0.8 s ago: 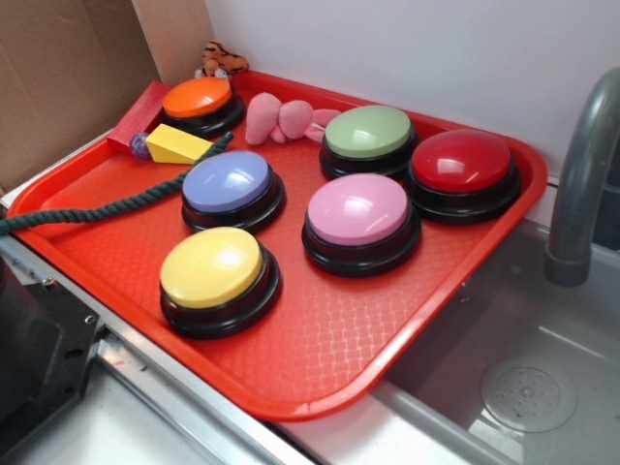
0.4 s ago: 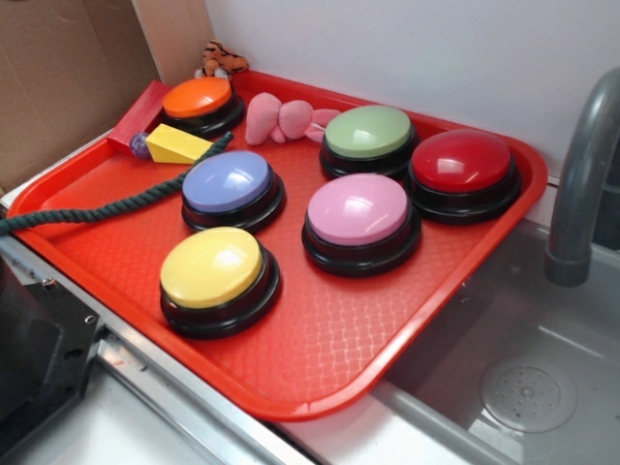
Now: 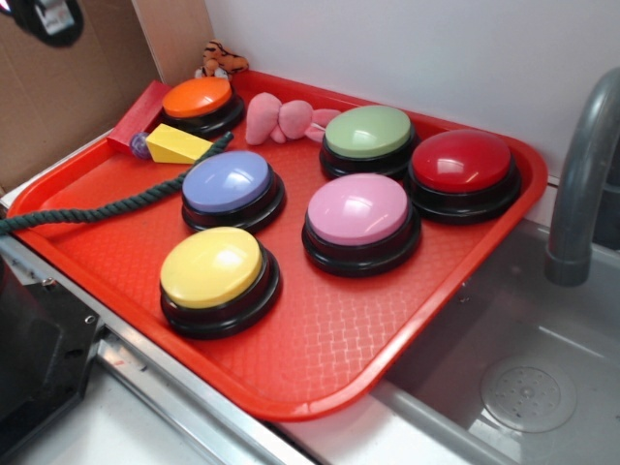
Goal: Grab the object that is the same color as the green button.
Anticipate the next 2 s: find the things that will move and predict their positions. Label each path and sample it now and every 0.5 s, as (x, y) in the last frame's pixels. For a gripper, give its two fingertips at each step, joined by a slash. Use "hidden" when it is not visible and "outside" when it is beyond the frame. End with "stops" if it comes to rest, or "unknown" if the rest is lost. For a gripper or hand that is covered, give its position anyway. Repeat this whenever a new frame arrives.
robot's right gripper: (25, 8)/(64, 30) (54, 102)/(91, 130) (75, 161)/(104, 189) (111, 195)/(132, 218) (122, 199)/(134, 211)

